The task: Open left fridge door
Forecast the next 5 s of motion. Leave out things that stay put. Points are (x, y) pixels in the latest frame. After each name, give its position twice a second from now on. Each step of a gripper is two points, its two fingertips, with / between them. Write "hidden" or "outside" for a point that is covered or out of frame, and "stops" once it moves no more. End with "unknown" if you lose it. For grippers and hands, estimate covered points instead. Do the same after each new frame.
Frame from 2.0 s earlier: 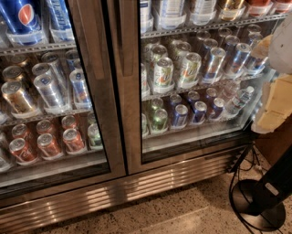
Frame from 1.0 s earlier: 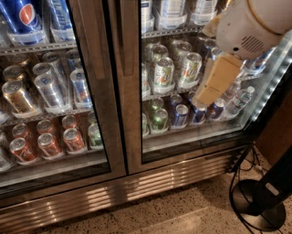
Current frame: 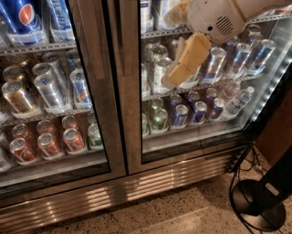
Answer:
robot gripper: (165, 84)/(166, 20) (169, 104)/(159, 32) (168, 155)/(131, 58) (148, 193)/(104, 77) (101, 173)/(104, 68) (53, 153)/(103, 59) (34, 145)/(102, 51) (28, 126)/(86, 27) (30, 107)/(88, 25) (32, 90)/(94, 31) (28, 77)/(94, 31)

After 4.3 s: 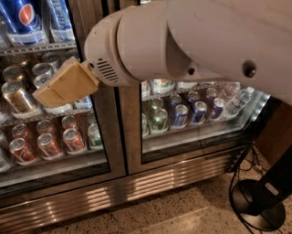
robot gripper: (34, 95)/(94, 31) (29, 81)/(94, 31) (28, 78)/(95, 31) (28, 79)/(95, 31) (29, 80)/(96, 31) (30, 81)/(96, 31) (31, 82)/(98, 31) (33, 83)/(99, 31) (34, 83)/(100, 31) (36, 84)/(101, 31) (37, 85)/(102, 31)

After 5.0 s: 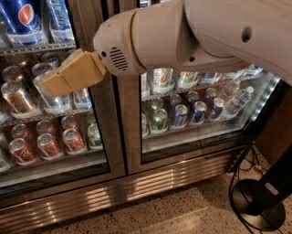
robot gripper: (37, 85)/(102, 31) (39, 86)/(103, 30) (42, 88)/(104, 29) (45, 89)/(106, 27) (40, 81)/(101, 20) (32, 68)/(94, 10) (23, 56)/(87, 0) (14, 32)/(82, 0) (10, 27)/(79, 0) (9, 31)/(78, 0) (8, 36)/(77, 0)

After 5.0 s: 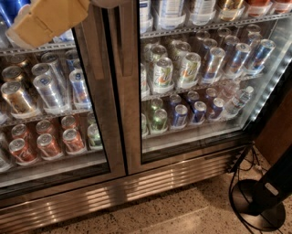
robot gripper: (8, 36)/(77, 0) (12, 37)/(80, 0) (17, 49)/(83, 1) (22, 65)/(85, 2) (24, 74)/(86, 3) (24, 77)/(87, 5) (26, 75)/(86, 8) (31, 66)/(84, 11) (47, 49)/(78, 19) (57, 39)/(74, 24) (60, 37)/(77, 22)

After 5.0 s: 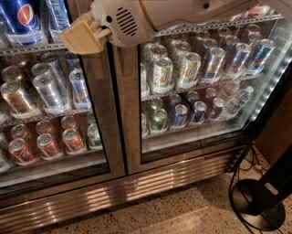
steel-framed glass fridge door: (53, 97) (53, 97) (53, 97) (53, 97) (53, 97) (55, 93) (56, 90) stops
robot gripper: (60, 37)/(77, 22) (65, 33)/(81, 18) (68, 30)/(84, 16) (70, 28)/(86, 14) (72, 26)/(89, 12) (72, 26)/(89, 13) (69, 27)/(85, 13) (66, 26)/(83, 13) (68, 26)/(84, 11) (62, 35)/(93, 4) (56, 50)/(107, 0)

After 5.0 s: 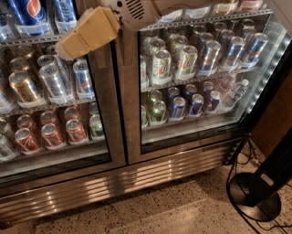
steel-framed glass fridge door: (56, 90) (56, 90) (56, 90) (56, 90) (56, 90) (56, 90) (56, 90) (56, 91) (56, 95) (56, 96) (56, 98)
robot gripper: (56, 50)/(107, 0) (50, 51)/(101, 0) (49, 50)/(99, 0) (52, 44)/(96, 0) (64, 26)/(89, 5) (70, 19)/(89, 5) (74, 16)/(90, 3) (74, 16)/(91, 3) (70, 19)/(90, 4) (67, 25)/(88, 9) (64, 32)/(86, 15)

